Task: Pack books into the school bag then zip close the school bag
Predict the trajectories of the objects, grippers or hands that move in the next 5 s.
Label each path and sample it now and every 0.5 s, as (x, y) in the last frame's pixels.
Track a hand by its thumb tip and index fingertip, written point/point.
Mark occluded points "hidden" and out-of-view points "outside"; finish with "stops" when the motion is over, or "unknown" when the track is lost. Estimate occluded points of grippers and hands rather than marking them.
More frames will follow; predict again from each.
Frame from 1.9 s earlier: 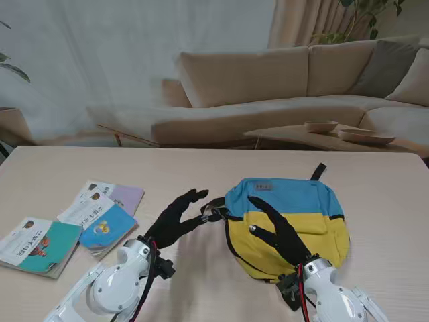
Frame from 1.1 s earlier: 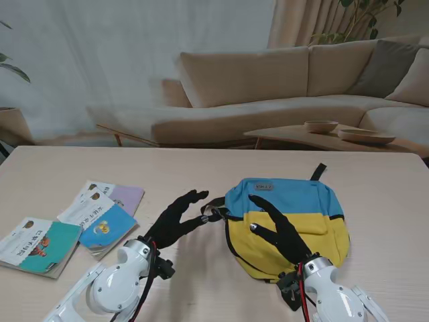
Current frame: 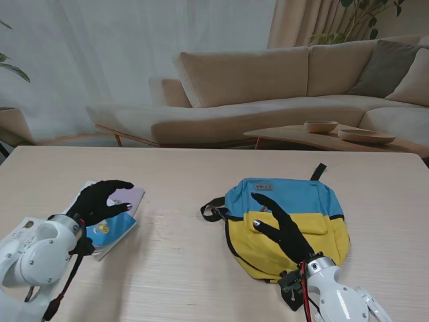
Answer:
teal and white book: (38, 246) (38, 246) (38, 246) (38, 246) (38, 246) (38, 246) (35, 247) (25, 254) (19, 257) (19, 262) (15, 265)
left hand: (131, 206)/(133, 186) (88, 212)/(94, 193) (58, 224)/(67, 204) (46, 236)/(60, 217) (41, 242)/(61, 217) (40, 240)/(60, 218) (38, 240)/(56, 220) (34, 241)/(47, 229) (31, 242)/(42, 232) (26, 245)/(40, 237) (21, 248)/(32, 238)

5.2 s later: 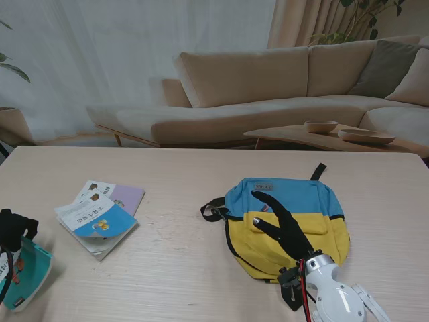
teal and white book: (13, 266) (21, 262) (56, 240) (105, 213) (142, 202) (160, 202) (172, 203) (179, 203) (180, 204) (183, 219) (189, 221)
left hand: (19, 249)/(30, 238) (17, 247)/(27, 233) (40, 228)/(49, 215) (95, 199)/(102, 187) (136, 184)/(140, 173) (155, 182)/(160, 172) (168, 182)/(173, 172) (170, 185)/(177, 175) (170, 184)/(179, 173) (176, 178)/(183, 162) (173, 180)/(177, 158)
right hand: (253, 220)/(252, 192) (257, 218)/(255, 188) (257, 215)/(255, 185) (242, 219)/(240, 187) (221, 224)/(222, 191) (202, 228)/(207, 192) (184, 227)/(196, 190) (193, 216)/(198, 193) (198, 211)/(205, 193) (201, 210)/(208, 196) (208, 202)/(215, 190)

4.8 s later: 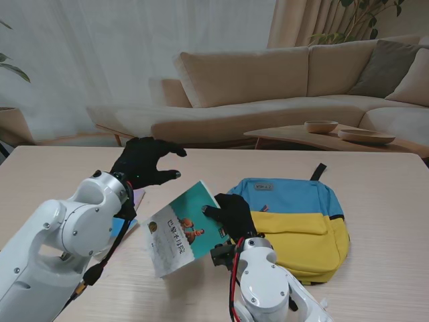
teal and white book: (185, 229) (196, 207) (208, 184) (206, 178) (203, 178) (199, 182) (194, 185) (192, 187) (186, 186) (174, 187) (172, 192)
left hand: (180, 174)/(186, 154) (161, 189)/(163, 163) (154, 201)/(151, 175) (167, 195)/(166, 177) (172, 191)/(170, 176) (173, 187)/(169, 175) (174, 184)/(168, 174) (172, 182)/(166, 172) (168, 178)/(161, 169) (157, 180)/(151, 168) (155, 186)/(150, 171)
right hand: (203, 209)/(210, 197) (217, 189)/(224, 178) (230, 168)/(237, 160) (230, 163)/(238, 156) (229, 164)/(237, 158) (227, 170)/(235, 163) (225, 175)/(233, 168) (222, 183)/(231, 174) (222, 186)/(229, 172) (237, 204)/(235, 188) (254, 235)/(248, 215)

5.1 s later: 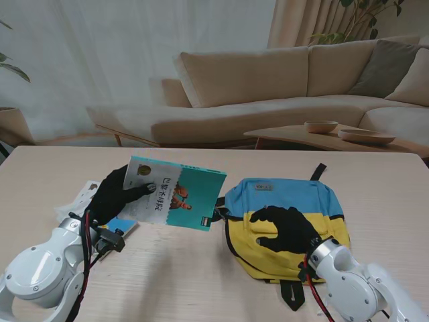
teal and white book: (172, 193) (172, 196) (172, 198) (169, 203) (170, 213) (180, 218) (189, 216) (187, 217) (189, 221) (198, 227) (210, 227)
blue and yellow school bag: (287, 229) (286, 229) (286, 229) (275, 232) (261, 231) (248, 230) (233, 230) (223, 230) (219, 230) (216, 229) (215, 229)
left hand: (155, 187)/(149, 172) (155, 189)/(150, 174) (155, 191)/(150, 176) (153, 196)/(148, 179) (155, 204)/(151, 187) (167, 208)/(163, 192) (175, 206)/(170, 192) (174, 207)/(170, 193) (176, 211)/(172, 197) (184, 215)/(181, 202) (195, 213)/(190, 201)
right hand: (257, 240)/(251, 220) (262, 250)/(257, 231) (265, 251)/(261, 238) (250, 224)/(249, 212) (235, 193)/(235, 181) (220, 182)/(221, 171) (204, 182)/(206, 170) (191, 185)/(194, 173) (183, 187)/(187, 175) (179, 187)/(184, 175) (179, 187)/(184, 175)

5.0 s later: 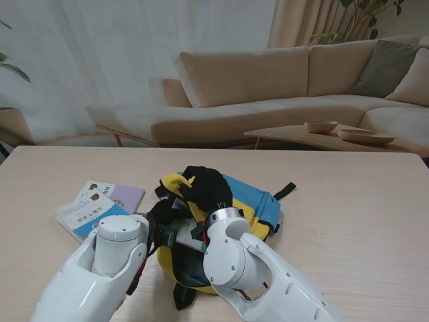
left hand: (195, 213)/(190, 201) (202, 211)/(196, 198) (200, 209)/(196, 195) (194, 206)/(192, 190) (191, 205)/(187, 186) (186, 202)/(184, 184) (174, 202)/(170, 185) (165, 204)/(162, 185) (156, 206)/(154, 184) (147, 209)/(146, 184) (138, 214)/(143, 190)
right hand: (179, 187)/(184, 175) (179, 187)/(184, 174) (180, 187)/(184, 174) (181, 186)/(185, 173) (182, 184)/(186, 172) (185, 181)/(189, 169) (186, 184)/(190, 172) (181, 202)/(185, 188) (174, 224)/(178, 206) (168, 246)/(171, 225) (181, 240)/(181, 214)

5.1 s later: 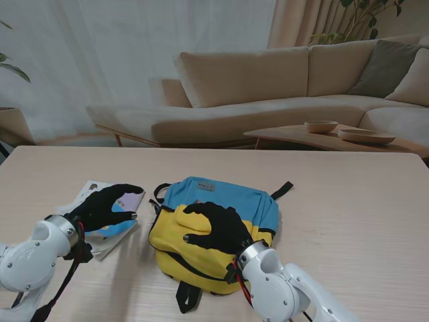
blue and white book: (97, 222) (97, 222) (97, 222) (97, 222) (97, 223) (97, 223) (98, 222) (96, 224) (91, 229) (95, 226) (100, 223)
left hand: (136, 215)/(143, 191) (111, 212)/(122, 193) (97, 221)/(117, 201) (101, 220)/(116, 195) (102, 226)/(120, 200) (103, 225)/(121, 200) (104, 222)/(119, 201) (100, 219)/(112, 200) (92, 218)/(100, 205) (96, 216)/(103, 202) (101, 214)/(105, 200)
right hand: (184, 237)/(184, 211) (202, 241)/(198, 213) (206, 237)/(203, 209) (206, 238)/(202, 209) (207, 236)/(203, 208) (208, 235)/(205, 207) (209, 235)/(206, 207) (209, 235)/(205, 207) (207, 235)/(203, 208) (205, 234)/(201, 206) (203, 233)/(199, 205)

